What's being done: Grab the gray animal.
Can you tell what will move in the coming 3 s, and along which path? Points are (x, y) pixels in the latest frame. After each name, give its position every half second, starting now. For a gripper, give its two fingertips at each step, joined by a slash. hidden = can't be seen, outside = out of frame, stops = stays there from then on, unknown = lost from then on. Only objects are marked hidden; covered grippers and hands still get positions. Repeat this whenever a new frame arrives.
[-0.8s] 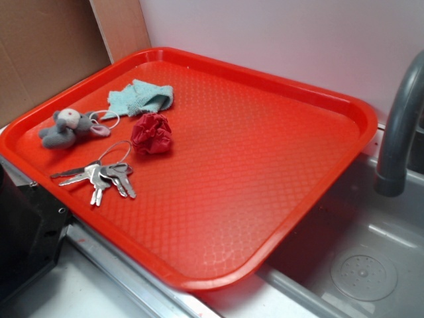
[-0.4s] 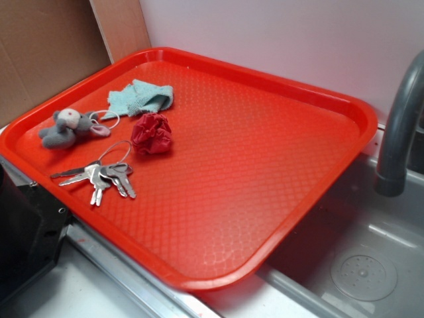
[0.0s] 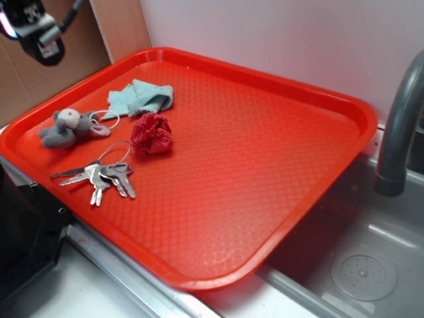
gray plush mouse: (70, 129) (70, 129) (71, 129) (72, 129) (63, 79) (54, 30) hidden
black robot gripper: (52, 64)/(26, 41) (62, 106)/(41, 81) (80, 140)/(56, 113) (88, 151)/(67, 128) (86, 100)/(63, 81) (83, 50)/(56, 33) outside

